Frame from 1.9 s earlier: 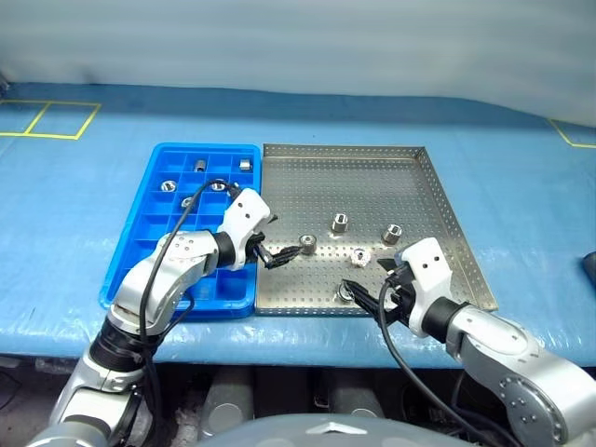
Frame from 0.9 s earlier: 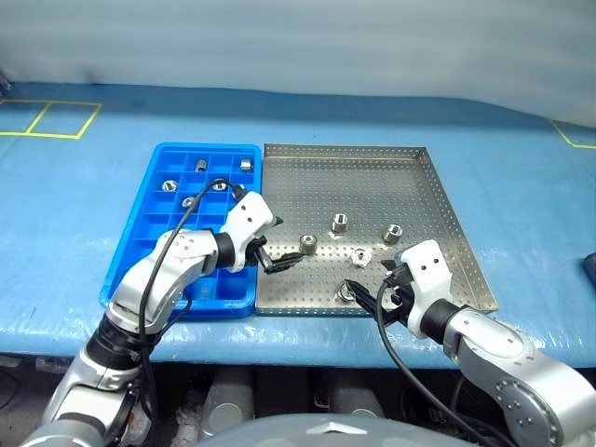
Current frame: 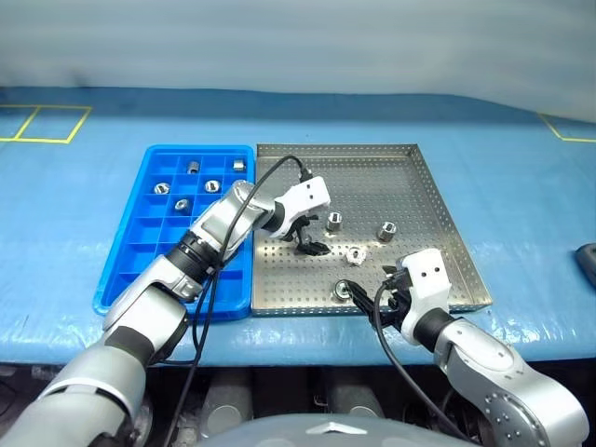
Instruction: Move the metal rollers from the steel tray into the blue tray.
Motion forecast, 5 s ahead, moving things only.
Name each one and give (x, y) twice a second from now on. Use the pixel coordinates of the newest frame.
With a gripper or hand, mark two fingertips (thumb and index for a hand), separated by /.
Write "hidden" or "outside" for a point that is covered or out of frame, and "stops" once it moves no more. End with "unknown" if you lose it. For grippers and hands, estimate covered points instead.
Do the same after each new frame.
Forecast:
metal roller: (302, 242) (299, 241) (308, 215) (254, 187) hidden hidden (161, 223) (157, 225) (149, 229) (143, 233) hidden
metal roller: (334, 222) (332, 221) (332, 221) (340, 223) (347, 223) (348, 223) (346, 223) (342, 223) (335, 222) (327, 218) (283, 182)
metal roller: (386, 231) (383, 230) (384, 230) (392, 233) (400, 236) (401, 237) (399, 236) (394, 234) (386, 231) (380, 228) (385, 230)
left gripper: (331, 250)/(319, 218) (313, 256)/(304, 228) (318, 225)/(307, 204) (265, 191)/(247, 181) (207, 189)/(186, 187) (182, 216)/(149, 214) (254, 183)/(217, 174) (313, 184)/(281, 169) (330, 209)/(309, 192) (338, 223)/(326, 210) (297, 186)/(278, 175)
right gripper: (344, 281)/(383, 266) (347, 284)/(386, 272) (338, 277)/(377, 264) (323, 268)/(359, 247) (311, 269)/(346, 242) (310, 275)/(344, 248) (317, 273)/(352, 248) (325, 272)/(361, 251) (331, 274)/(370, 256) (336, 275)/(377, 260) (319, 265)/(357, 244)

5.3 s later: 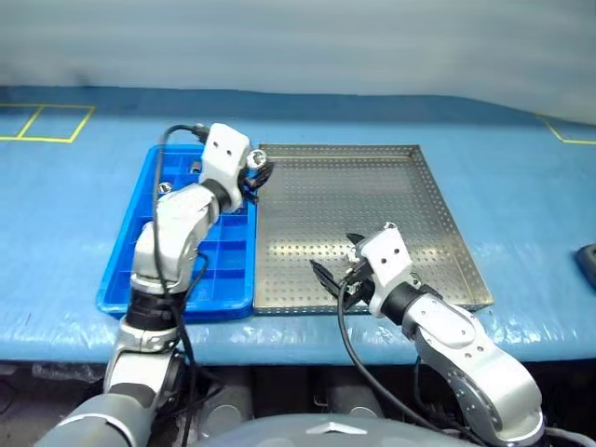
metal roller: (257, 160) hidden hidden hidden (182, 257) (166, 265) (159, 269) stops
metal roller: (356, 255) hidden hidden hidden hidden (347, 251) (340, 249) (358, 256) (383, 265) stops
metal roller: (346, 290) (353, 292) (357, 294) (361, 295) (350, 291) (337, 287) stops
metal roller: (388, 231) (400, 236) (405, 239) (411, 241) (394, 234) (376, 227) (369, 224) stops
metal roller: (410, 282) hidden hidden hidden hidden (398, 277) (392, 274) (397, 271) (403, 268) stops
left gripper: (272, 163)/(250, 154) (252, 182)/(222, 172) (244, 202)/(208, 189) (236, 222)/(194, 207) (310, 225)/(284, 201) (352, 249)/(337, 218) (344, 258)/(335, 233) (340, 255)/(333, 239) (347, 249)/(336, 232) (352, 259)/(339, 228) (339, 278)/(338, 250)
right gripper: (309, 260)/(346, 234) (301, 262)/(335, 235) (303, 263)/(337, 236) (304, 264)/(338, 237) (337, 272)/(376, 253) (354, 281)/(397, 267) (355, 280)/(401, 269) (353, 276)/(399, 267) stops

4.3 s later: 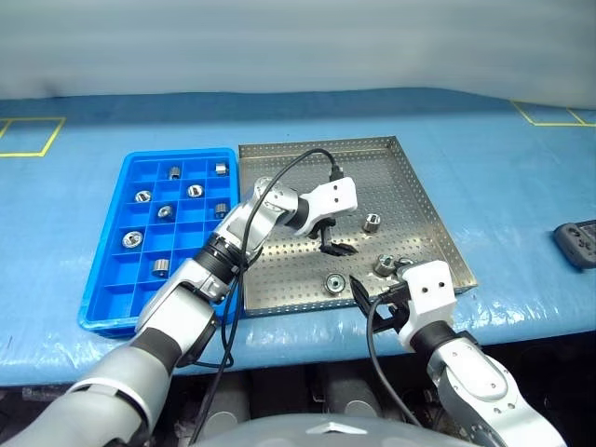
metal roller: (132, 239) (132, 240) (131, 240) (132, 240) (130, 240) hidden (192, 211) (235, 200) (261, 196) (257, 196) (236, 199)
metal roller: (161, 267) (161, 268) (160, 268) (160, 268) (164, 266) (187, 254) (211, 242) (250, 233) (272, 230) (269, 229) (250, 232)
metal roller: (385, 265) (384, 265) (384, 265) (383, 264) (382, 264) hidden (435, 290) (471, 327) (491, 349) (488, 345) (472, 325)
metal roller: (335, 284) (335, 284) (334, 284) (333, 279) (317, 262) (246, 230) (179, 216) (171, 233) (187, 225) (217, 228) (212, 248)
metal roller: (372, 223) (371, 223) (371, 223) (370, 223) (374, 225) (398, 235) (425, 247) (469, 277) (496, 297) (493, 293) (471, 276)
metal roller: (404, 268) (404, 268) (403, 267) (403, 267) (406, 269) (430, 284) (455, 300) (493, 339) (514, 364) (510, 360) (494, 339)
left gripper: (358, 251)/(339, 220) (344, 270)/(338, 242) (331, 289)/(337, 263) (329, 291)/(336, 267) (319, 270)/(318, 252) (254, 233)/(240, 223) (196, 212)/(169, 210) (184, 229)/(159, 227) (201, 222)/(176, 218) (229, 228)/(207, 220) (246, 242)/(209, 223)
right gripper: (349, 275)/(395, 264) (349, 276)/(395, 265) (349, 276)/(395, 267) (347, 275)/(392, 266) (336, 272)/(377, 257) (296, 269)/(327, 241) (259, 269)/(281, 229) (245, 278)/(266, 235) (245, 281)/(266, 239) (249, 278)/(271, 238) (253, 277)/(279, 239)

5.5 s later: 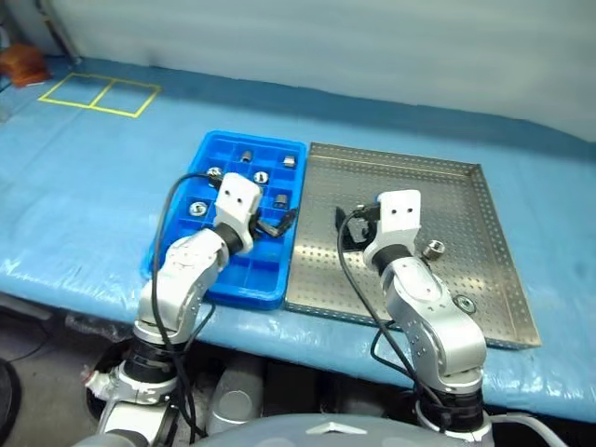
metal roller: (198, 209) (169, 221) (157, 226) (159, 226) (172, 220) (202, 208) (235, 198) (226, 201) (199, 209) (165, 222) (166, 222)
metal roller: hidden (182, 254) (182, 255) (183, 255) (185, 254) hidden (249, 232) (241, 234) (216, 240) (189, 251) (189, 251)
metal roller: hidden hidden hidden hidden (440, 276) hidden (495, 329) (400, 255) hidden (335, 237) (332, 238)
metal roller: hidden (143, 285) (143, 285) (145, 285) (156, 278) (170, 269) hidden hidden (179, 264) (150, 280) (150, 280)
metal roller: (433, 250) hidden hidden (367, 211) (302, 184) (266, 193) (275, 210) (273, 217) (249, 222) (218, 225) (218, 225)
metal roller: (463, 305) hidden hidden hidden (462, 274) hidden (510, 330) hidden hidden hidden (411, 247)
left gripper: (296, 210)/(259, 190) (330, 254)/(301, 224) (347, 276)/(320, 241) (333, 263)/(303, 233) (292, 240)/(256, 220) (266, 243)/(227, 225) (273, 246)/(235, 224) (290, 247)/(252, 224) (309, 251)/(273, 226) (327, 264)/(295, 233) (332, 276)/(302, 242)
right gripper: (337, 207)/(377, 197) (364, 206)/(400, 204) (377, 215)/(406, 217) (355, 206)/(378, 205) (292, 185)/(312, 177) (256, 196)/(274, 184) (264, 215)/(282, 201) (279, 217)/(307, 200) (312, 217)/(348, 201) (338, 228)/(378, 221) (332, 230)/(369, 226)
human hand: outside (493, 250)/(490, 253) (467, 273)/(462, 264) (446, 286)/(442, 267) (451, 280)/(445, 264) outside (484, 333)/(484, 315) (399, 268)/(391, 245) outside (416, 245)/(413, 231) (554, 428)/(540, 404)

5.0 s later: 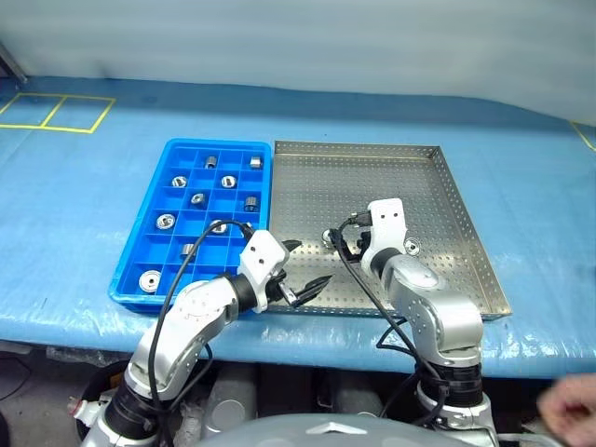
metal roller: (166, 222) (167, 221) (167, 221) (176, 217) (191, 211) (200, 210) (176, 218) (156, 227) (158, 226) (161, 224) (191, 213)
metal roller: (189, 251) (190, 251) (191, 250) hidden (211, 242) (219, 241) (198, 249) (180, 256) (182, 255) (185, 254) (210, 244)
metal roller: (332, 238) (336, 237) (321, 209) (272, 209) (269, 229) (271, 247) hidden (240, 257) (240, 257) hidden (259, 252)
metal roller: (150, 280) (151, 280) (152, 280) (159, 275) hidden hidden (159, 277) (142, 288) (144, 287) (146, 285) (172, 269)
metal roller: (218, 225) (219, 225) (220, 225) (227, 223) (241, 221) (249, 220) (228, 225) (210, 230) (211, 230) (214, 228) (240, 222)
metal roller: (411, 247) (406, 243) (404, 243) (412, 247) (430, 255) (440, 264) (422, 250) (399, 237) (387, 231) (346, 205) (286, 213)
left gripper: (332, 276)/(302, 242) (329, 272)/(297, 241) (317, 258)/(282, 228) (280, 246)/(241, 223) (257, 255)/(219, 233) (262, 254)/(224, 230) (322, 259)/(288, 230) (342, 271)/(310, 236) (338, 268)/(306, 235) (321, 252)/(285, 225) (266, 245)/(222, 226)
right gripper: (332, 230)/(369, 226) (327, 237)/(351, 226) (311, 213)/(331, 200) (264, 216)/(281, 201) (261, 237)/(277, 221) (255, 251)/(281, 233) (351, 202)/(389, 198) (385, 220)/(421, 221) (370, 222)/(400, 223) (336, 204)/(358, 198) (277, 218)/(295, 204)

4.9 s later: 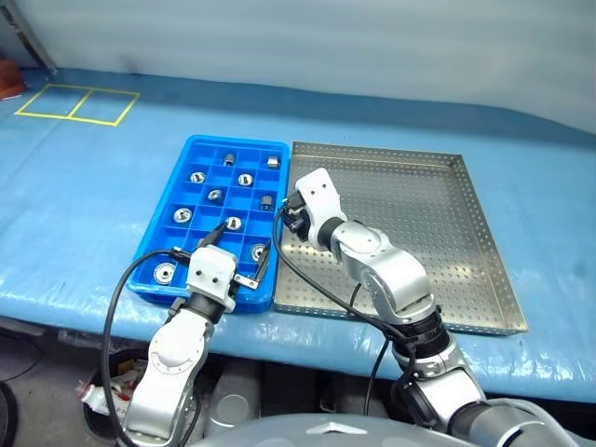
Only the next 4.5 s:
metal roller: (183, 215) (223, 202) (248, 197) (246, 197) (246, 197) (246, 197) (244, 198) stops
metal roller: (203, 246) (238, 235) (261, 231) (260, 231) (269, 224) (306, 207) (342, 227) (434, 264) hidden (393, 254)
metal roller: (165, 273) (199, 255) (222, 246) (221, 247) (221, 247) (221, 247) (219, 247) stops
metal roller: (233, 223) (266, 218) hidden hidden hidden hidden hidden (286, 215) stops
metal roller: (292, 206) (264, 240) (273, 262) (277, 264) (277, 264) stops
left gripper: (270, 241)/(227, 222) (249, 260)/(201, 245) (246, 262)/(202, 244) (248, 263)/(205, 245) (250, 262)/(207, 243) (252, 261)/(209, 241) (254, 260)/(212, 240) (255, 262)/(213, 240) stops
right gripper: (283, 211)/(301, 197) (254, 247)/(272, 232) (258, 265)/(281, 250) (252, 264)/(279, 240) (252, 264)/(278, 233) stops
human hand: outside outside (475, 264)/(478, 259) (311, 197)/(315, 189) (266, 225)/(270, 214) (306, 206)/(308, 196) (345, 227)/(350, 219) (453, 254)/(456, 264) outside (445, 280)/(431, 267)

